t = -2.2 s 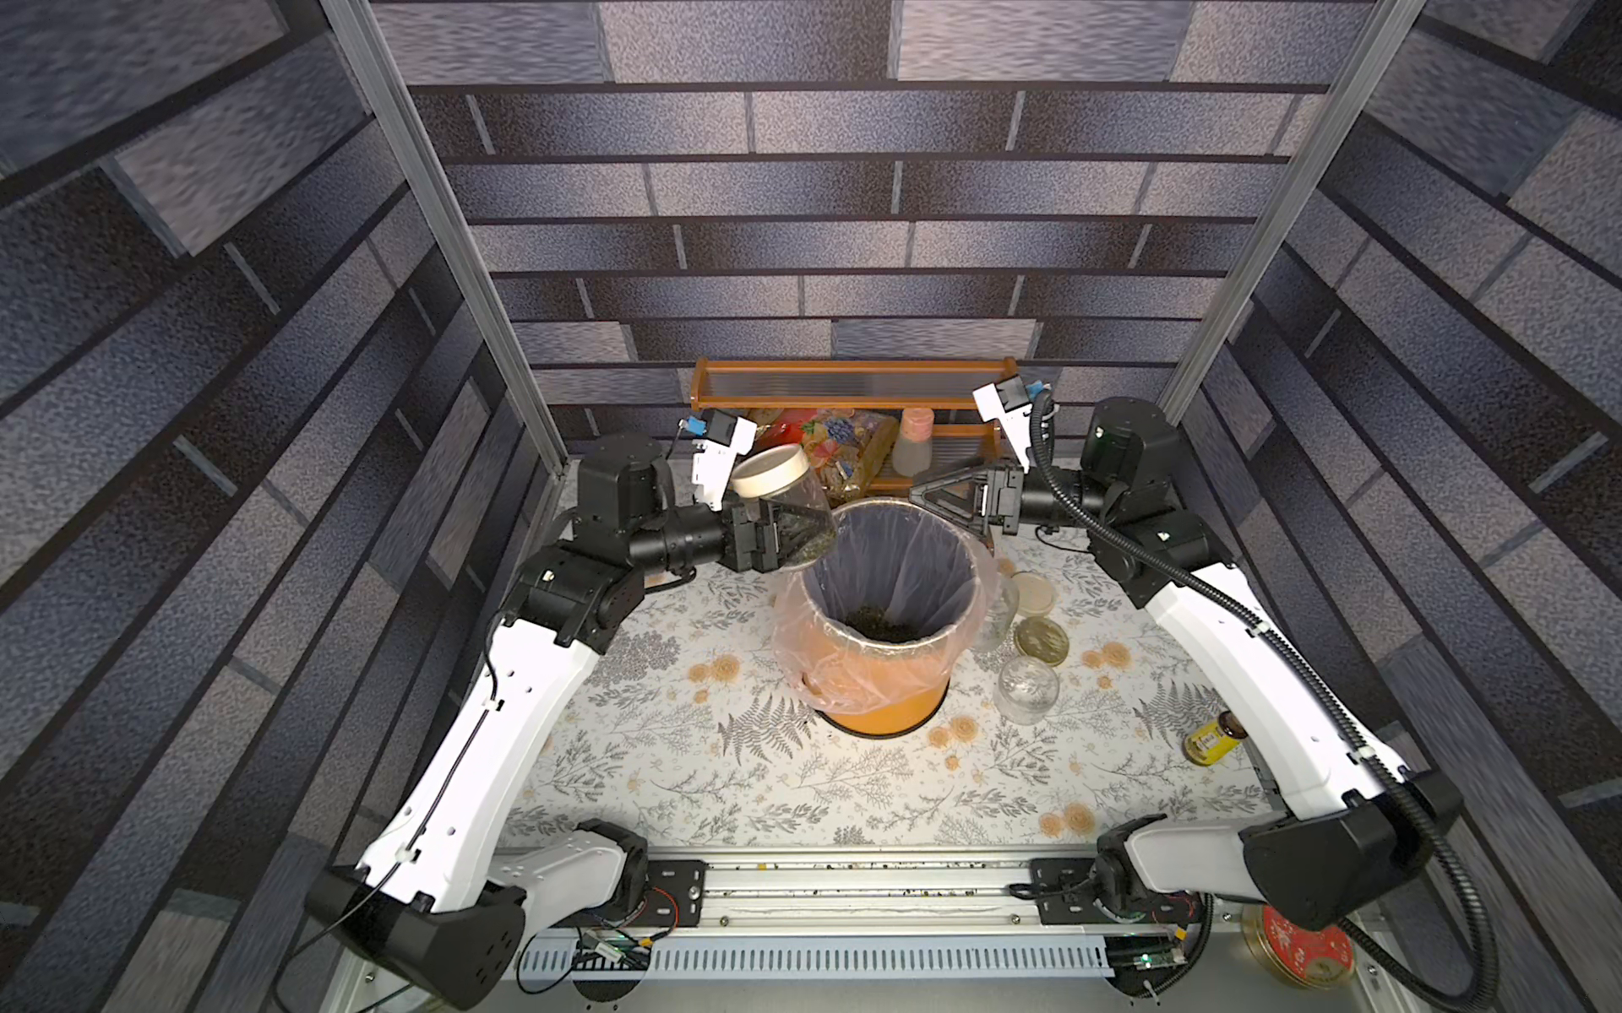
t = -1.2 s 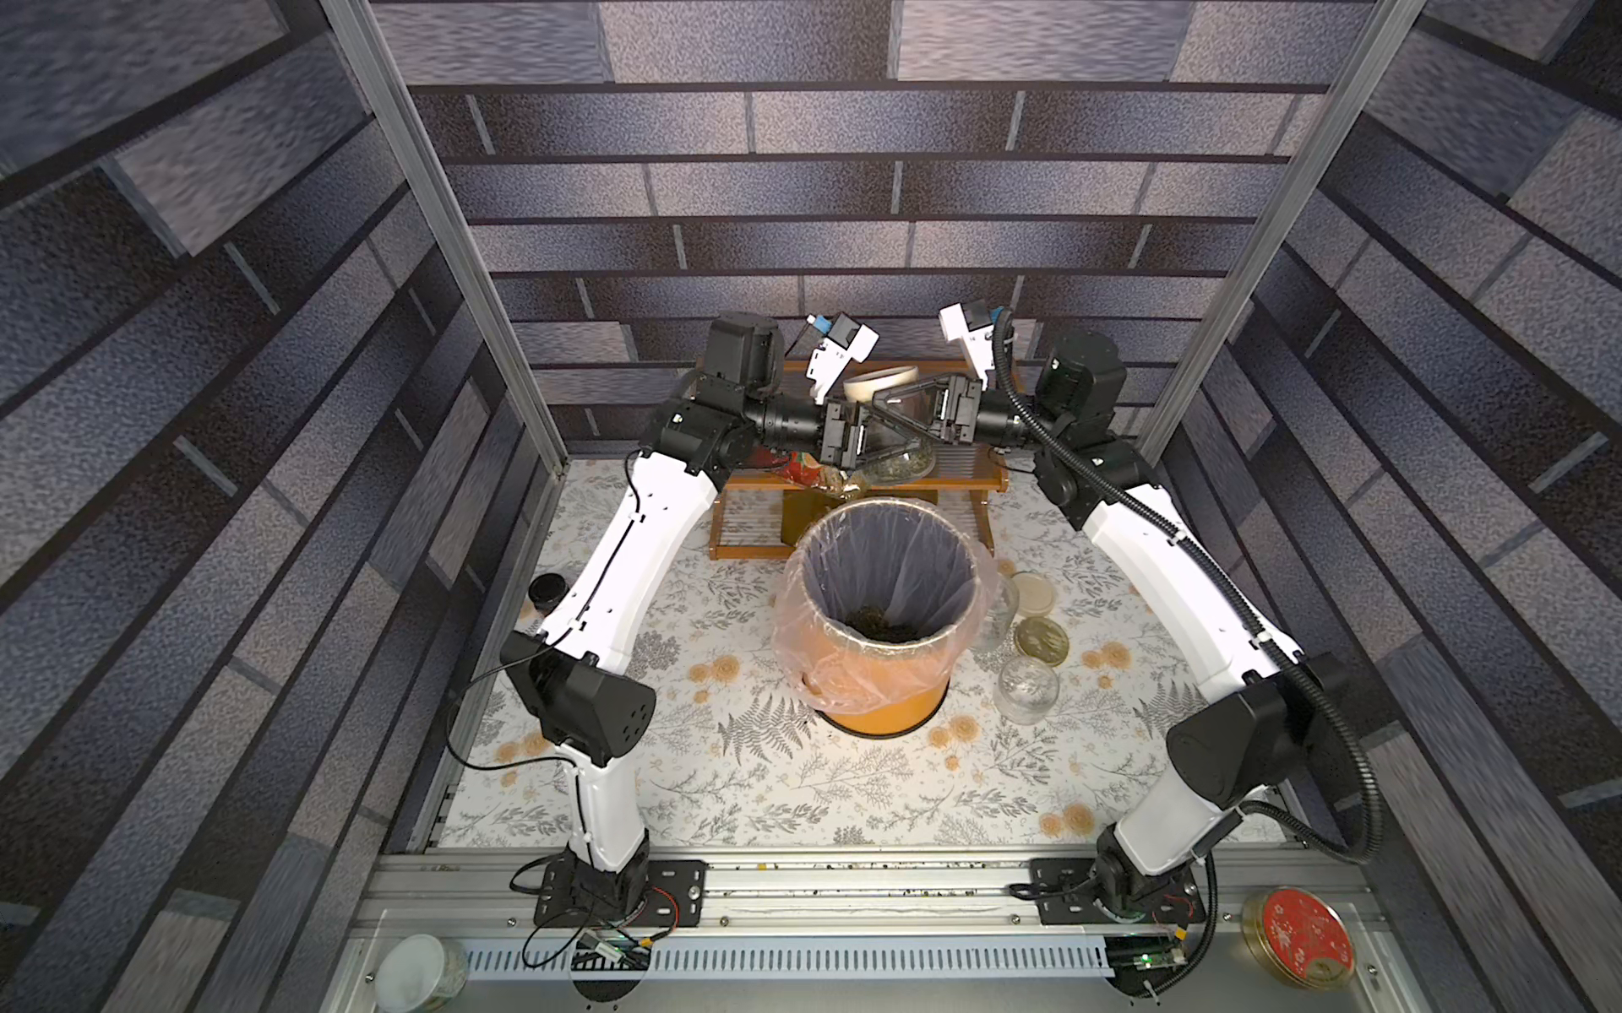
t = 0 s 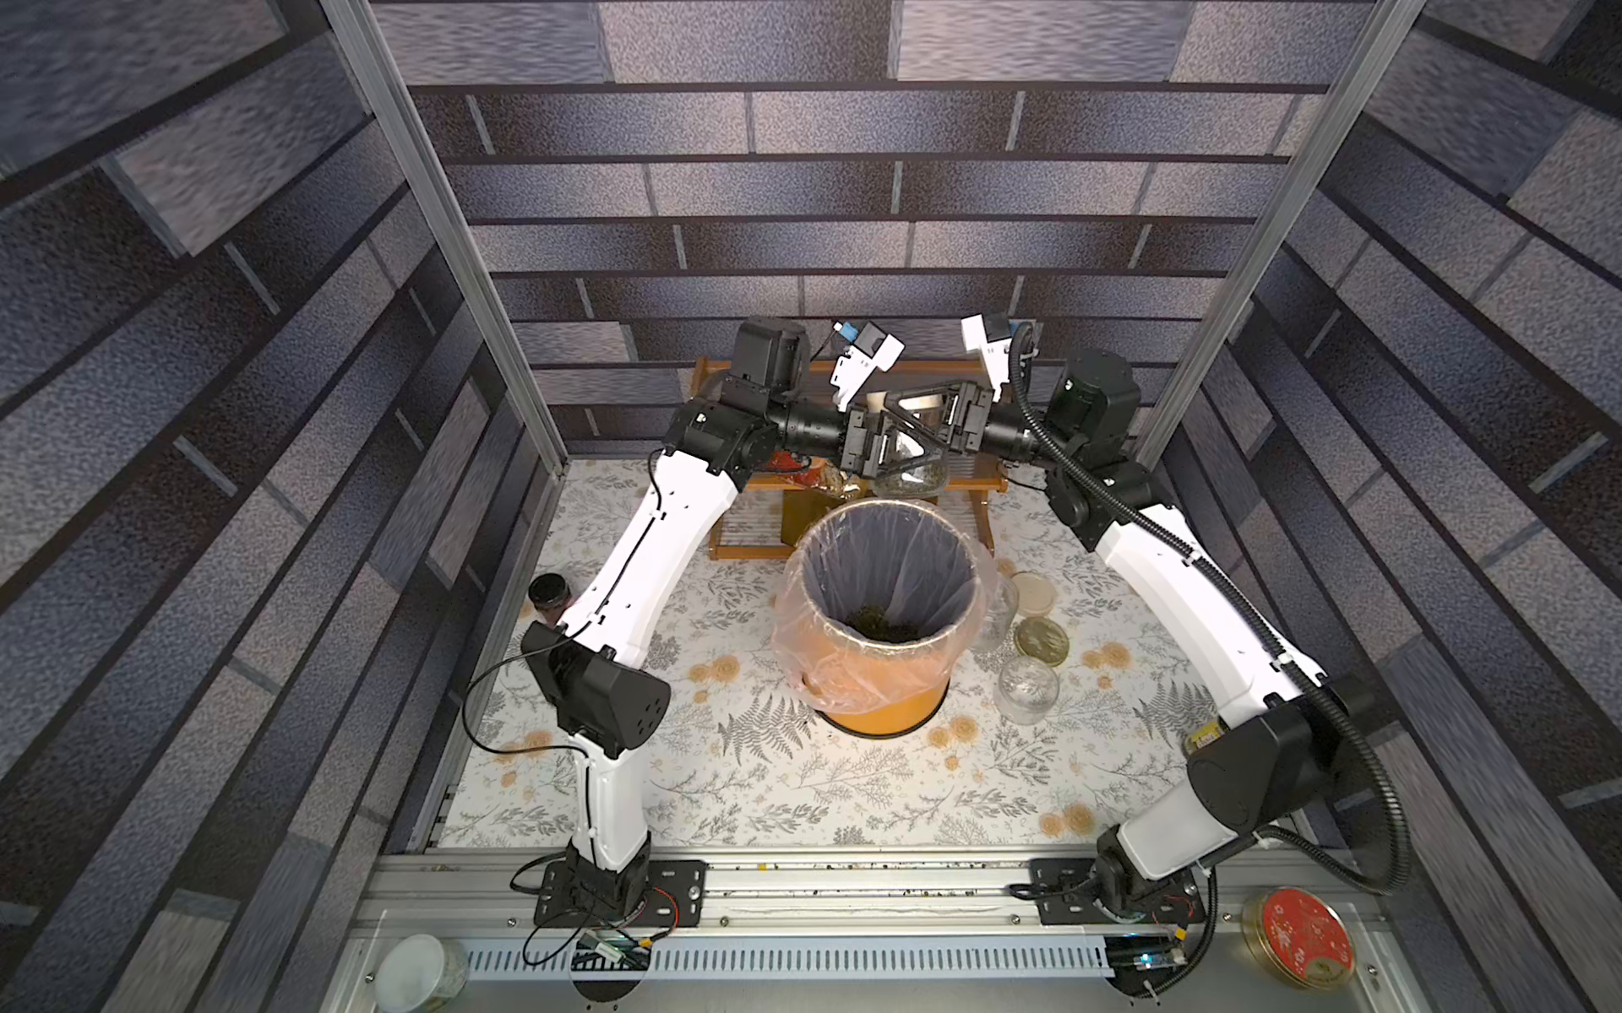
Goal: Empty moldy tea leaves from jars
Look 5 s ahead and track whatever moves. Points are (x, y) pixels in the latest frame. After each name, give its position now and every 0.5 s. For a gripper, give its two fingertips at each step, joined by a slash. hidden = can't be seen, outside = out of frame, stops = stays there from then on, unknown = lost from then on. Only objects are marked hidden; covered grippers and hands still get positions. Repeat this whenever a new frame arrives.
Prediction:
glass jar of tea leaves: (907, 443) (917, 466) (938, 482) (936, 490) (933, 494) (929, 500) (913, 510) (889, 511) stops
beige jar lid: (907, 398) (928, 423) (950, 441) (950, 451) (948, 453) (946, 458) (933, 467) stops
left gripper: (943, 453)/(933, 436) (948, 479)/(938, 463) (976, 495)/(958, 477) (974, 507)/(956, 487) (973, 512)/(956, 491) (969, 518)/(950, 497) (952, 529)/(929, 508) (925, 536)/(894, 511) stops
right gripper: (884, 410)/(892, 390) (897, 425)/(907, 410) (915, 441)/(930, 426) (915, 449)/(930, 436) (915, 451)/(930, 438) (914, 455)/(927, 441) (913, 458)/(922, 444) (915, 452)/(922, 439) (906, 459)/(916, 445) stops

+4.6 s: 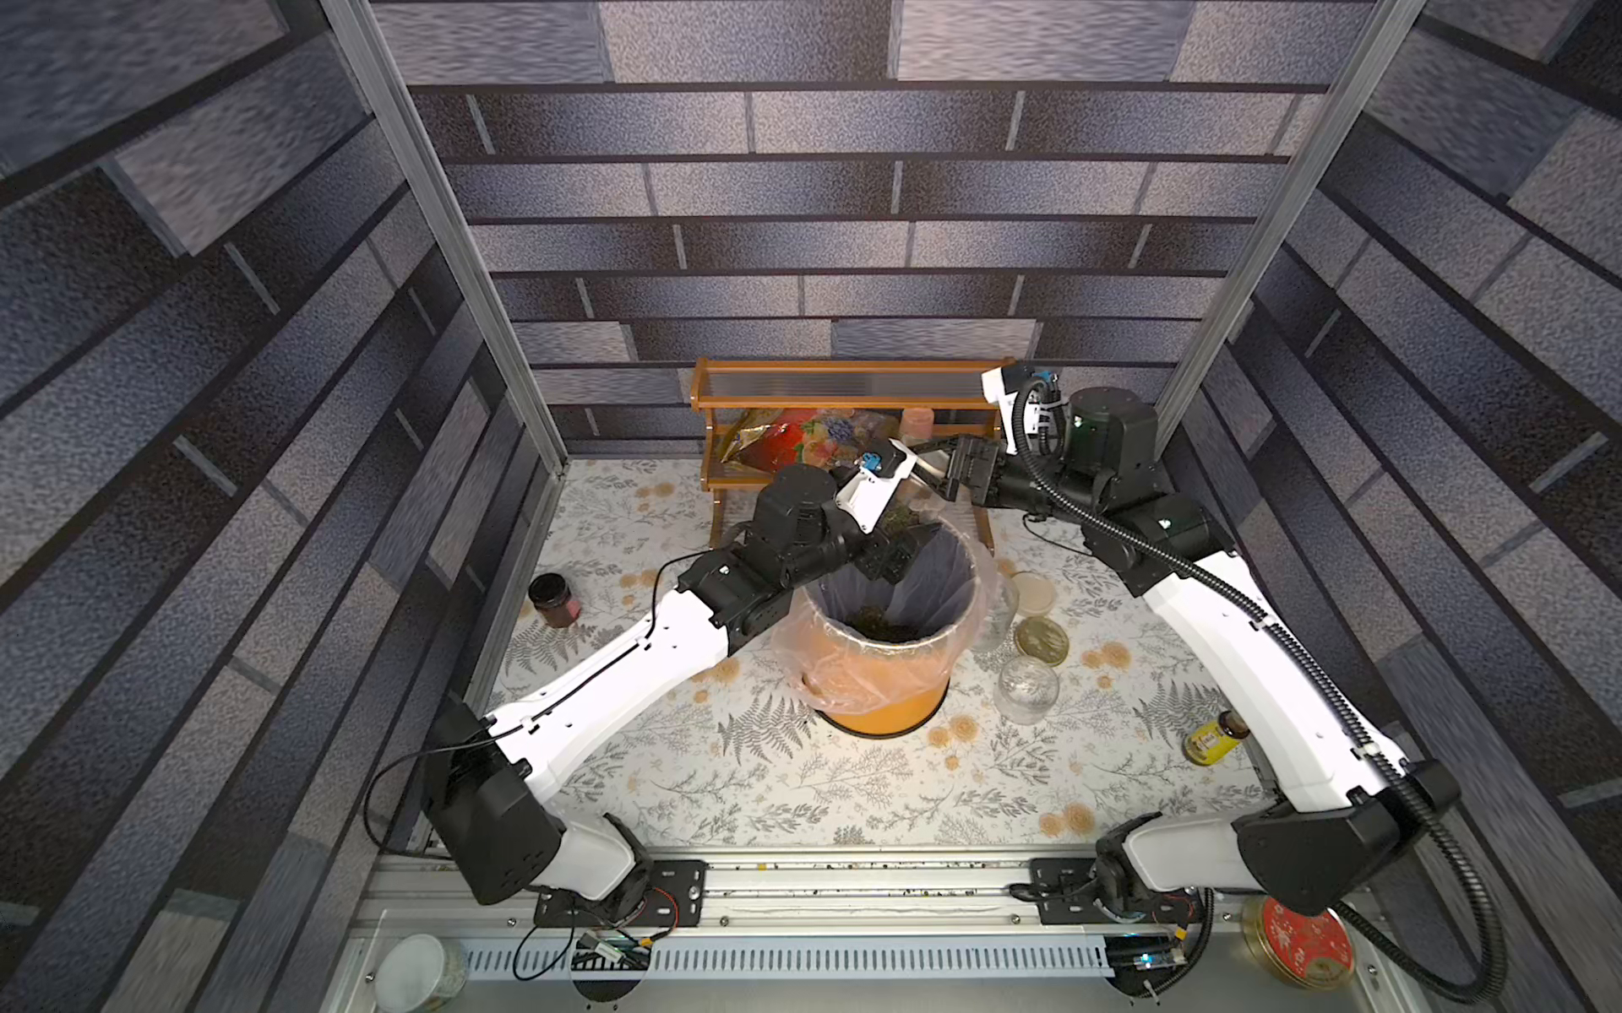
glass jar of tea leaves: (895, 517) (895, 519) (895, 518) (895, 506) (894, 481) (890, 458) (894, 458) (896, 484) (895, 503) (884, 491) (872, 475)
beige jar lid: (920, 469) (920, 469) (920, 465) (919, 460) (917, 442) (917, 423) (919, 424) (921, 443) (921, 457) (907, 446) (891, 427)
left gripper: (933, 534)/(900, 512) (933, 537)/(900, 514) (933, 535)/(901, 513) (935, 526)/(906, 503) (934, 510)/(911, 488) (927, 492)/(907, 472) (928, 496)/(910, 475) (931, 514)/(909, 490) (930, 525)/(901, 500) (914, 515)/(884, 492) (904, 500)/(874, 477)
right gripper: (897, 466)/(907, 446) (895, 466)/(905, 443) (895, 463)/(905, 440) (894, 457)/(904, 435) (890, 437)/(900, 417) (891, 419)/(901, 400) (892, 424)/(903, 404) (892, 441)/(904, 420) (899, 442)/(911, 424) stops

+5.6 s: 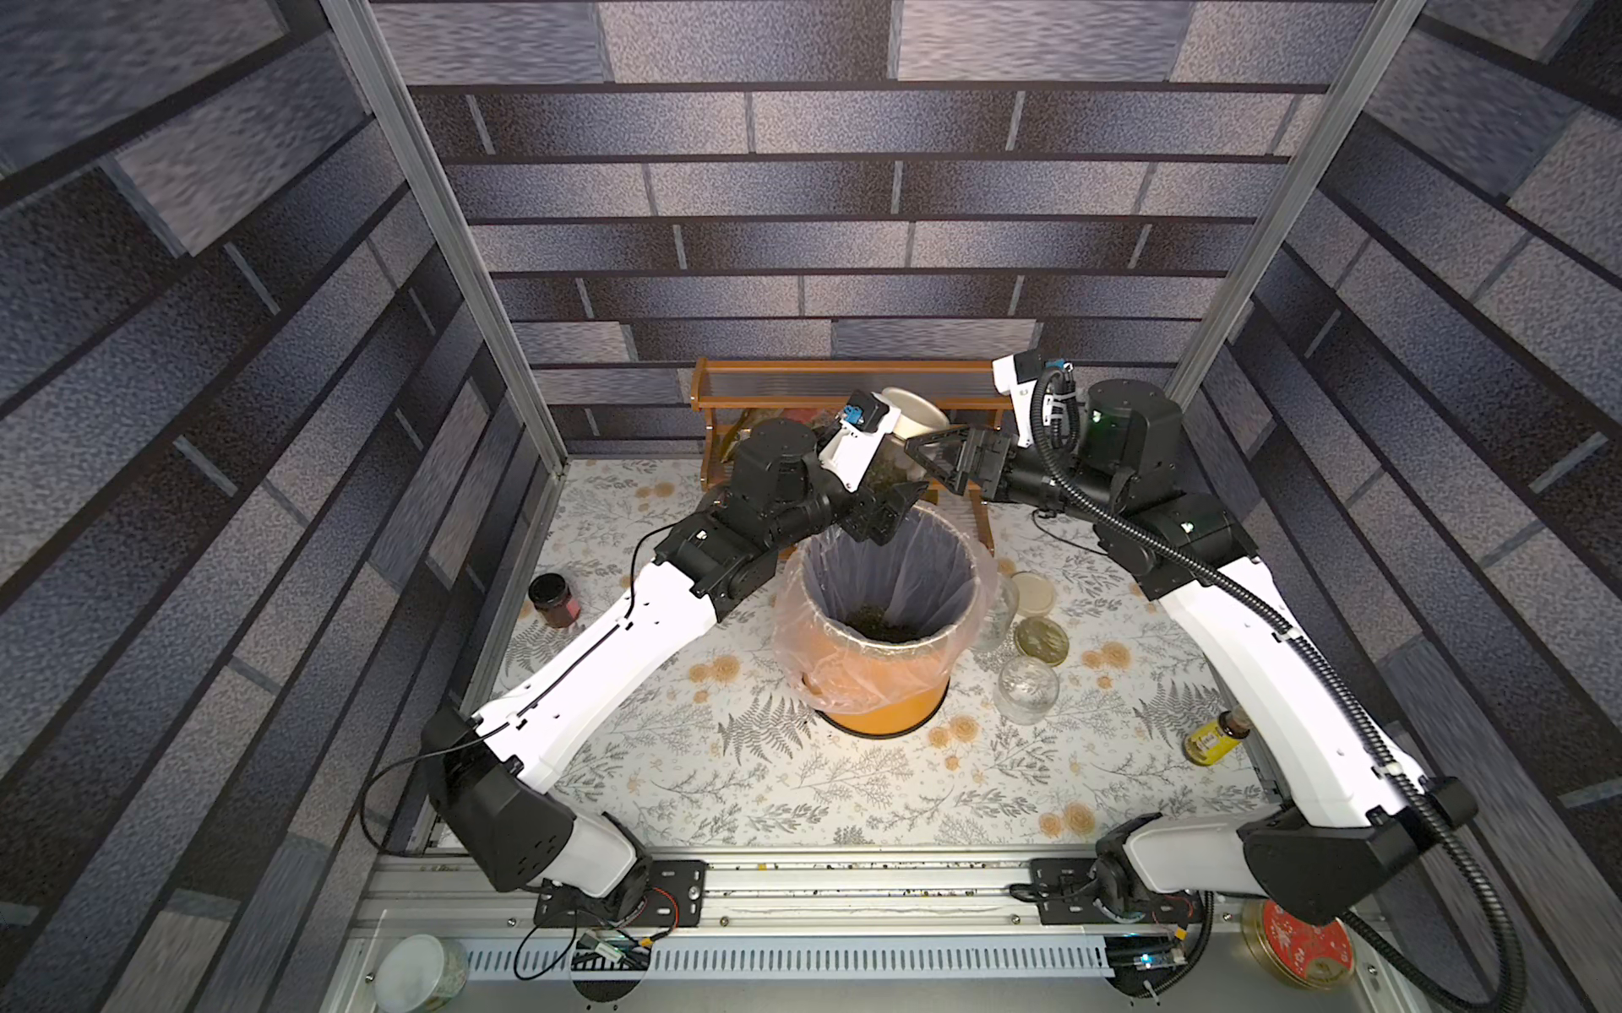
beige jar lid: (912, 418) (925, 433) (930, 436) (930, 436) (920, 446) (906, 435) (905, 419) (905, 406) (905, 393) (923, 394) (961, 452)
right gripper: (902, 448)/(915, 433) (900, 431)/(910, 413) (895, 425)/(907, 408) (895, 425)/(907, 408) (887, 438)/(900, 418) (877, 430)/(890, 410) (879, 415)/(892, 396) (882, 404)/(895, 384) (884, 389)/(897, 370) (897, 388)/(909, 371) (932, 449)/(942, 431)

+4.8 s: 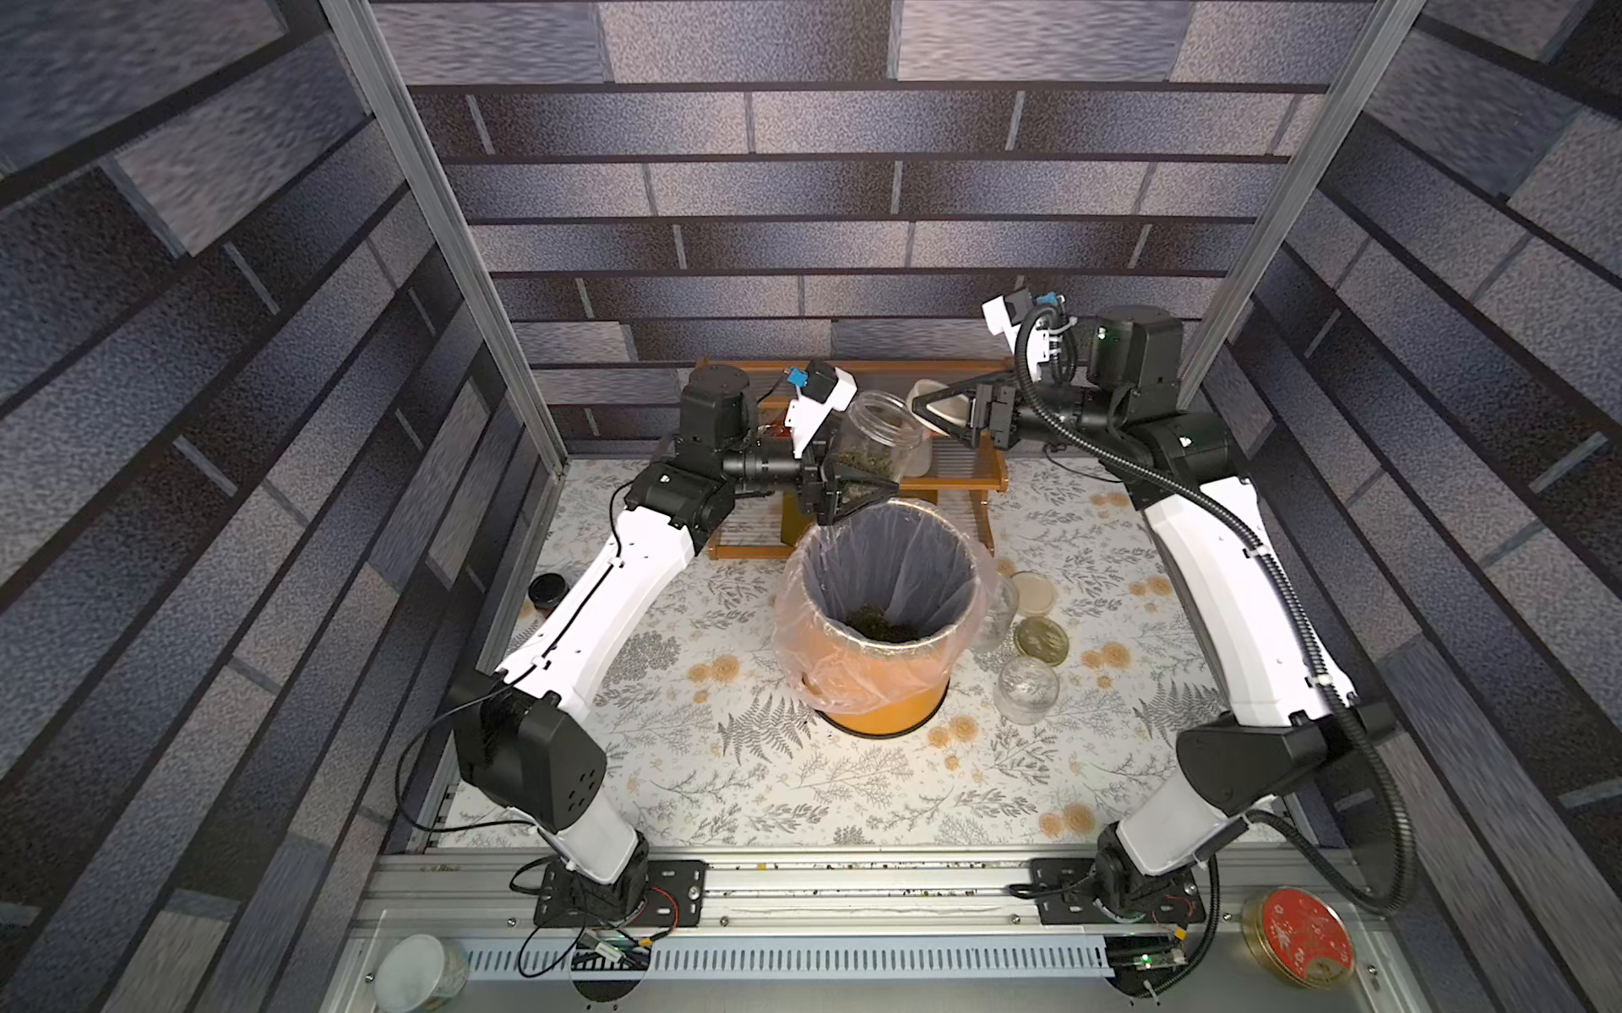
beige jar lid: (943, 410) (988, 514) (1009, 620) (1002, 648) (995, 676) (975, 678) (961, 685) (961, 702) stops
right gripper: (912, 405)/(922, 387) (961, 514)/(971, 496) (978, 615)/(988, 600) (971, 642)/(983, 628) (965, 668)/(977, 656) (941, 669)/(954, 657) (925, 677)/(938, 663) (924, 698)/(937, 682) (921, 702)/(934, 683) (919, 703)/(931, 678) (925, 689)/(935, 666)

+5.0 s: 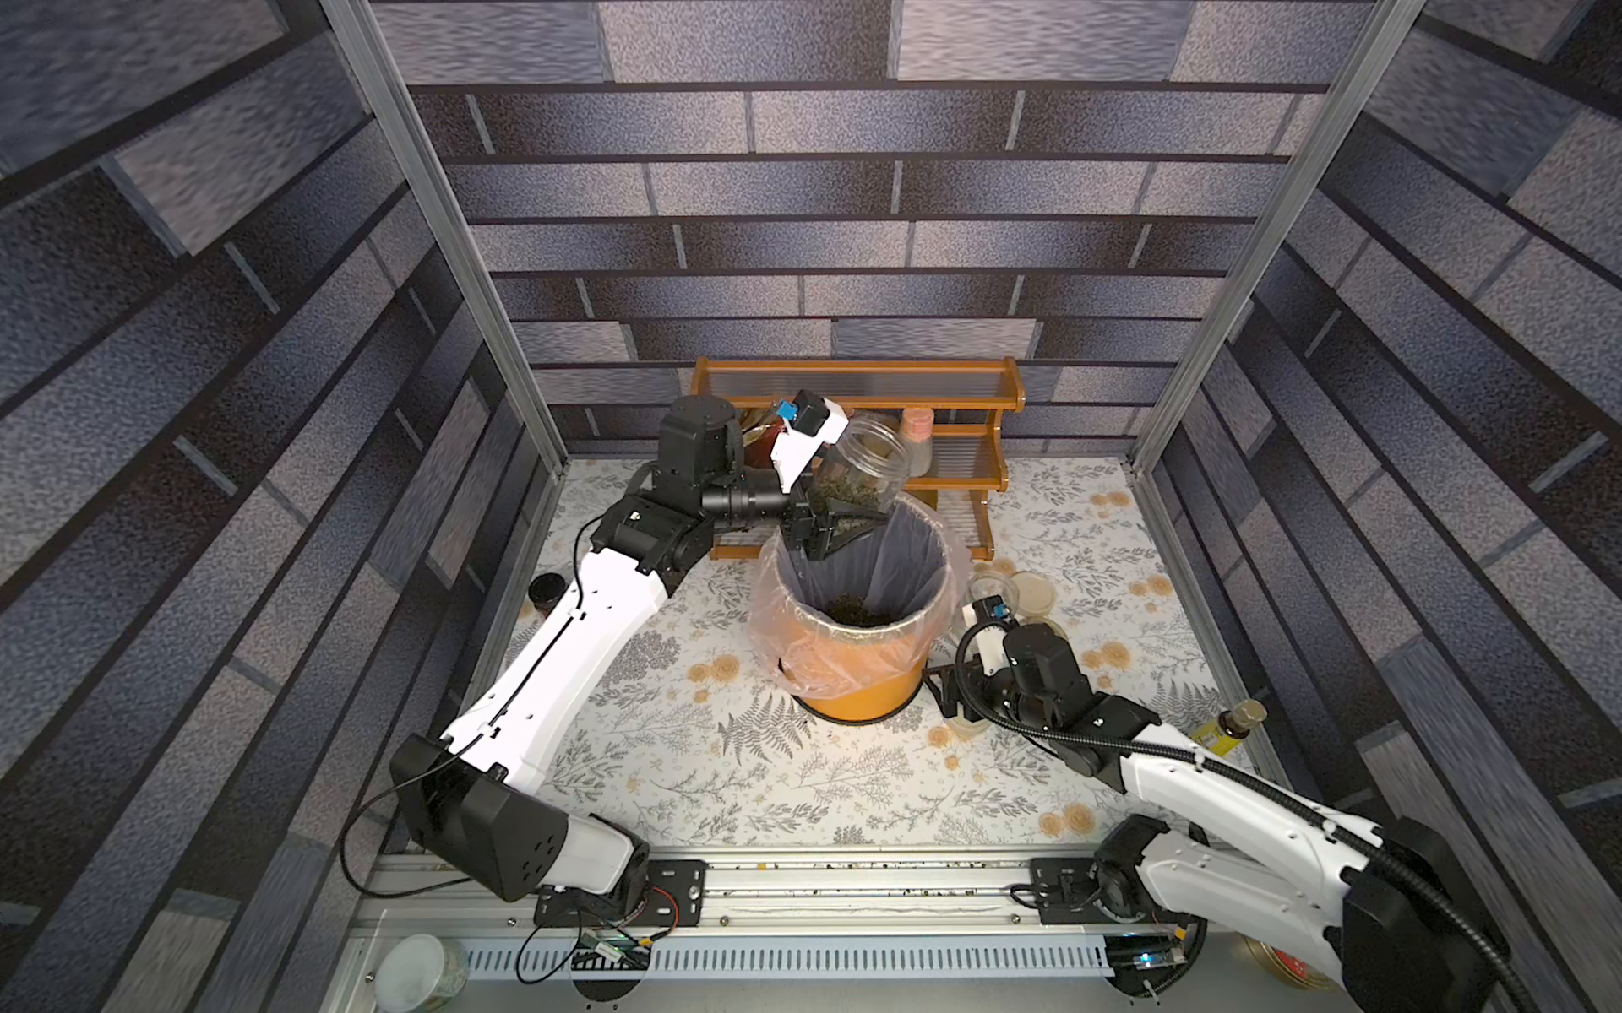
left gripper: (890, 517)/(877, 491) (892, 519)/(879, 494) (892, 519)/(879, 494) (897, 521)/(885, 495) (907, 521)/(893, 493) (911, 513)/(895, 486) (914, 505)/(895, 479) (915, 494)/(888, 469) (915, 485)/(880, 462) stops
right gripper: (925, 689)/(935, 666) (950, 658)/(958, 641) (978, 608)/(983, 590) (917, 530)/(926, 517) (879, 485)/(889, 467) (866, 467)/(876, 447) (863, 455)/(875, 439) (865, 442)/(878, 427) (868, 425)/(885, 412) stops

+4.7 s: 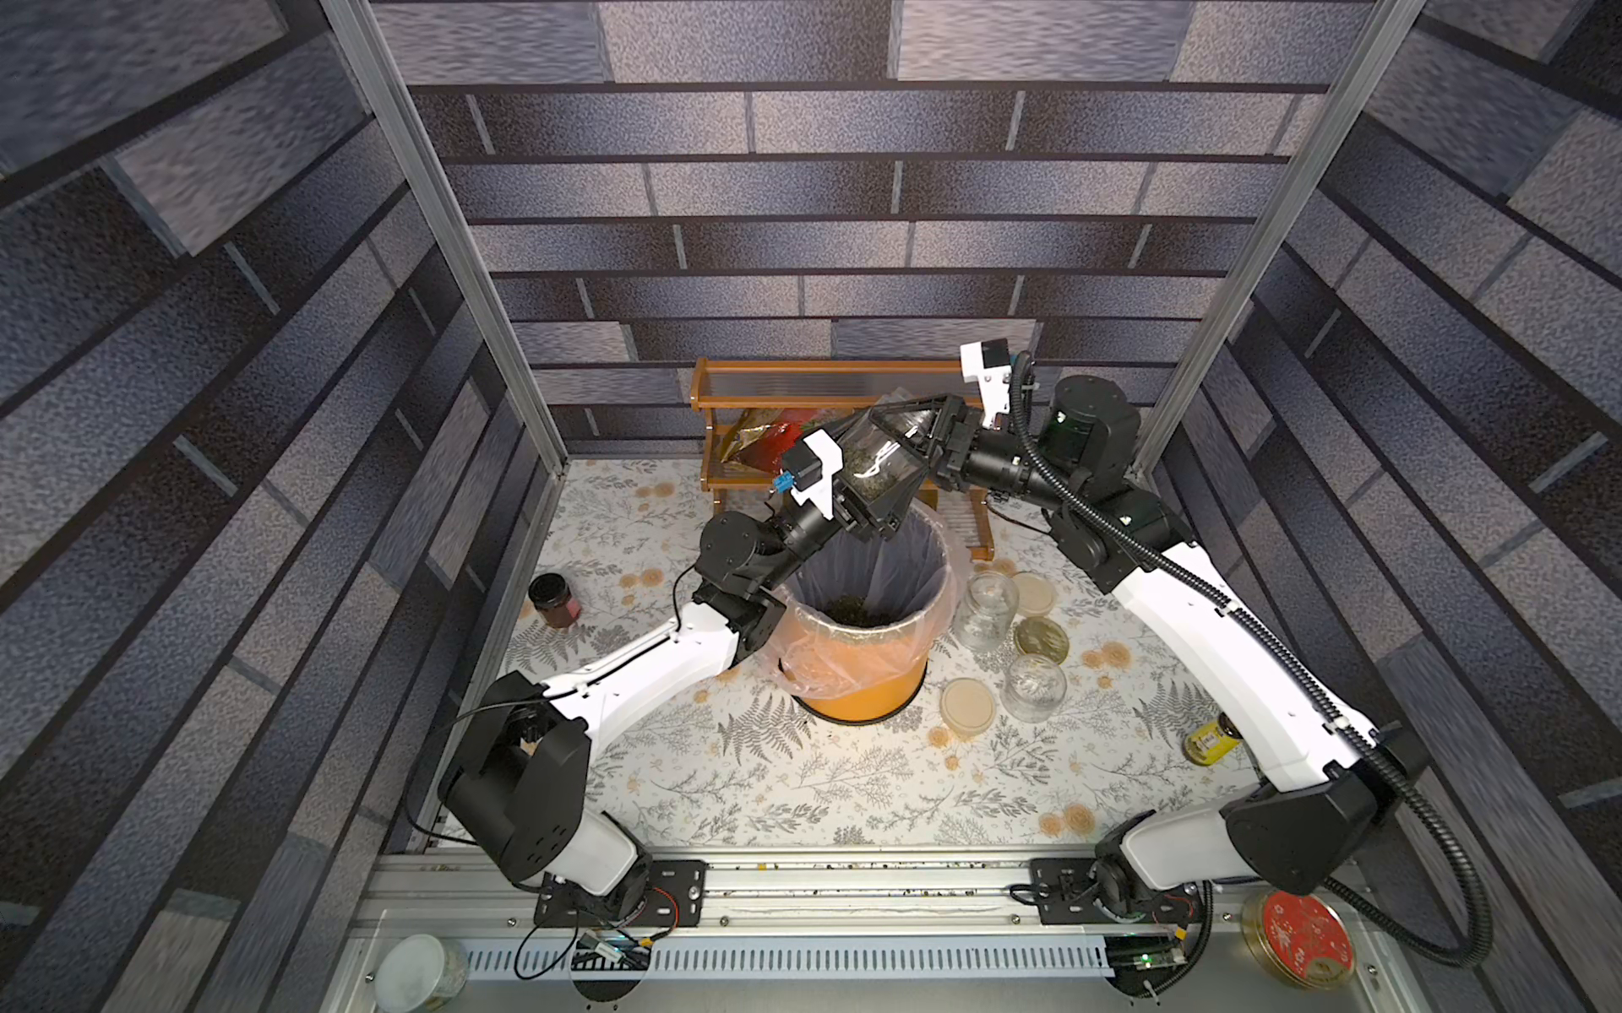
glass jar of tea leaves: (884, 458) (865, 459) (831, 478) (824, 534) (824, 562) (818, 558) (816, 528) (819, 518) (837, 527) (860, 535) (861, 528)
left gripper: (915, 481)/(877, 458) (894, 486)/(856, 462) (862, 500)/(824, 477) (861, 551)/(827, 523) (860, 585)/(837, 547) (850, 584)/(841, 543) (846, 558)/(847, 517) (846, 550)/(852, 510) (860, 561)/(870, 521) (881, 570)/(893, 529) (883, 561)/(894, 520)
right gripper: (869, 415)/(887, 403) (868, 426)/(884, 412) (891, 458)/(903, 444) (929, 504)/(939, 491) (935, 535)/(944, 522) (941, 557)/(948, 544) stops

